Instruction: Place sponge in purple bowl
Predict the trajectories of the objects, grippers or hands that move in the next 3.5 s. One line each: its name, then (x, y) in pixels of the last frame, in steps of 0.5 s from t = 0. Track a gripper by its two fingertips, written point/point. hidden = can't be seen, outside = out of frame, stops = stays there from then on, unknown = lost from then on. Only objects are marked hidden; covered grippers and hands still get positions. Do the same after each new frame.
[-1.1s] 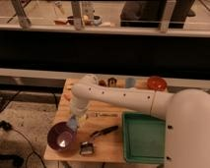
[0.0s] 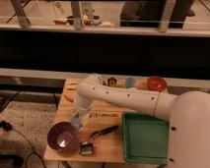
blue sponge: (76, 121) (65, 121) (58, 128) (56, 132) (54, 133) (55, 135) (57, 137) (58, 139)
robot's right gripper: (76, 119)/(75, 118) (64, 118)/(63, 117) (58, 125)/(57, 124) (56, 129)/(54, 127) (54, 130)/(53, 129) (57, 134)/(49, 127) (63, 138)/(44, 122) (63, 138)/(44, 122)

